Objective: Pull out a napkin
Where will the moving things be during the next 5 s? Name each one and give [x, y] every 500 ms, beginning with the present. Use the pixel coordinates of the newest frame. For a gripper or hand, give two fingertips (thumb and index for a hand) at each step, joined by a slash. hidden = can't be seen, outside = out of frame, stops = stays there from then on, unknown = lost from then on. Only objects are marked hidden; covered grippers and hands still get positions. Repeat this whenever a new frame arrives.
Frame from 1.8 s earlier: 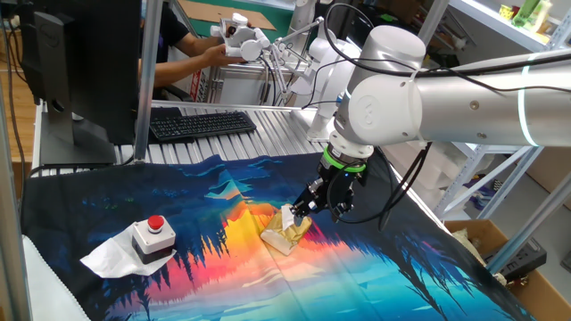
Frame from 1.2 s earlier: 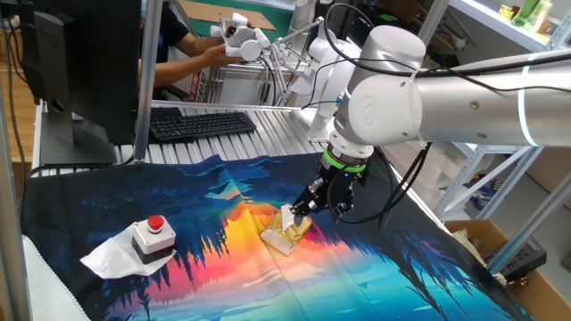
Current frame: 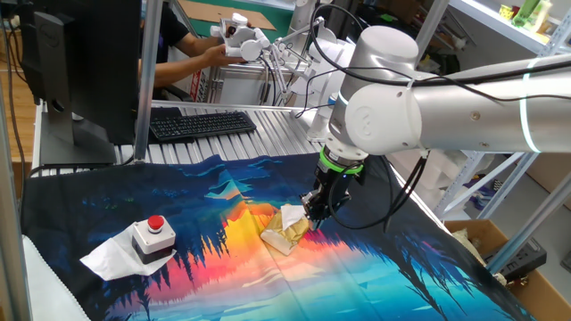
gripper: [310, 227]/[316, 226] [313, 226]/[313, 226] [312, 225]/[312, 225] [310, 219]/[310, 219] [308, 214]/[308, 214] [305, 205]/[305, 205] [303, 200]/[303, 200] [302, 200]/[304, 200] [295, 204]/[308, 201] [288, 203]/[312, 197] [287, 199]/[311, 195]

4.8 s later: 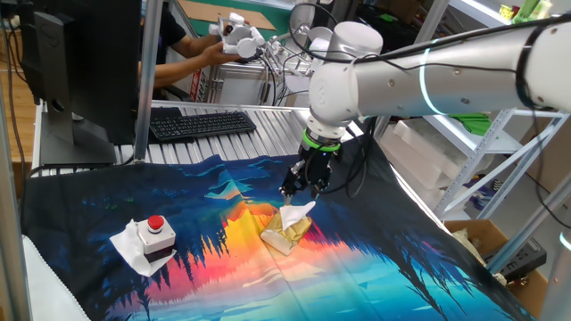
human hand on the left: [224, 43]/[240, 56] [223, 45]/[238, 58] [222, 48]/[236, 60] [221, 50]/[235, 62] stops
gripper: [287, 202]/[312, 197] [285, 200]/[309, 196] [283, 205]/[307, 201] [282, 207]/[305, 202] [282, 210]/[302, 206] [283, 212]/[301, 208] [283, 214]/[300, 210] [284, 216]/[298, 212] [289, 217]/[294, 215] stops

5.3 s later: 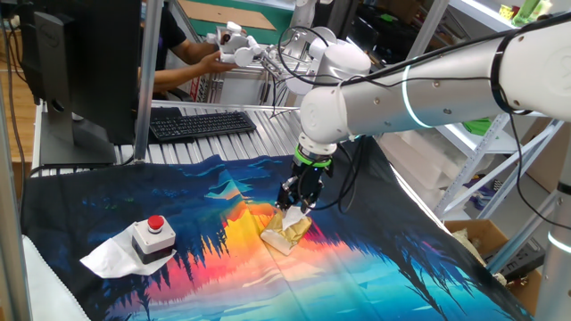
human hand on the right: [218, 45]/[226, 39] [218, 46]/[226, 40] [218, 47]/[226, 40] [218, 47]/[226, 40] [218, 49]/[226, 42] [218, 49]/[226, 43] [218, 49]/[226, 43] [218, 49]/[227, 43] [218, 47]/[227, 40] [219, 41]/[226, 34] [220, 36]/[227, 27]
gripper: [285, 216]/[300, 212] [283, 216]/[301, 212] [283, 216]/[301, 212] [283, 216]/[301, 212] [283, 219]/[301, 214] [283, 220]/[301, 215] [288, 220]/[296, 218] [292, 218]/[292, 218] [293, 214]/[293, 214] [293, 206]/[293, 206] [294, 196]/[294, 196]

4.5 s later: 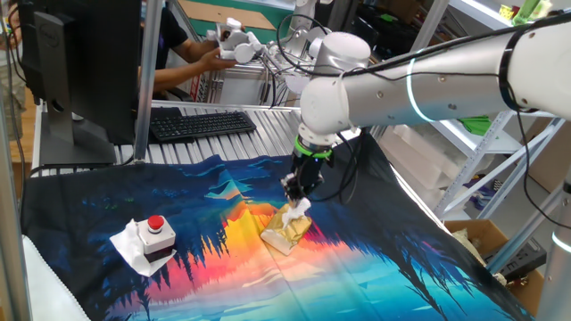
white paper napkin: [296, 212] [296, 207] [296, 203] [293, 197] [287, 186] [286, 182] [279, 188] [273, 201] [273, 211] [279, 223] [283, 236]
human hand on the left: [220, 50]/[236, 62] [220, 48]/[239, 61] [212, 61]/[234, 75] [201, 79]/[223, 95] [197, 83]/[220, 100] stops
human hand on the right: [219, 41]/[226, 34] [220, 36]/[227, 27] [221, 30]/[228, 21] [221, 25]/[228, 15] [222, 21]/[227, 11] [219, 19]/[223, 8] [216, 19]/[218, 9] [214, 22]/[217, 11] [213, 25]/[218, 14] [213, 28]/[219, 17] [212, 31]/[220, 21]
gripper: [293, 205]/[293, 205] [294, 195]/[294, 195] [300, 184]/[300, 184] [302, 177]/[302, 177] [306, 172]/[306, 172] [303, 169]/[303, 169] [296, 178]/[296, 178] [293, 188]/[293, 188] [294, 202]/[294, 202] [296, 209]/[296, 209] [302, 226]/[302, 226]

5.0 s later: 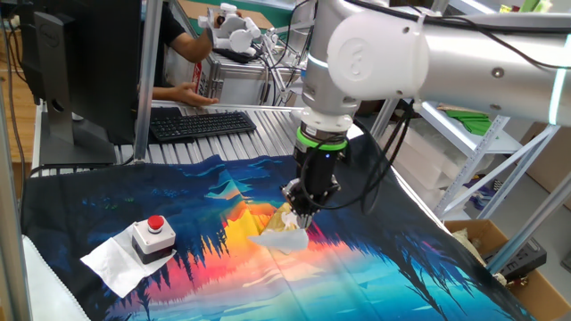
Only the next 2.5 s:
human hand on the left: [195, 84]/[219, 101] [195, 84]/[219, 101] [195, 84]/[219, 101] [195, 83]/[217, 100] [190, 79]/[200, 91] [186, 78]/[188, 86]
gripper: [302, 226]/[302, 226] [301, 225]/[301, 225] [294, 227]/[308, 224] [285, 227]/[318, 220] [281, 225]/[322, 216] [285, 227]/[317, 219]

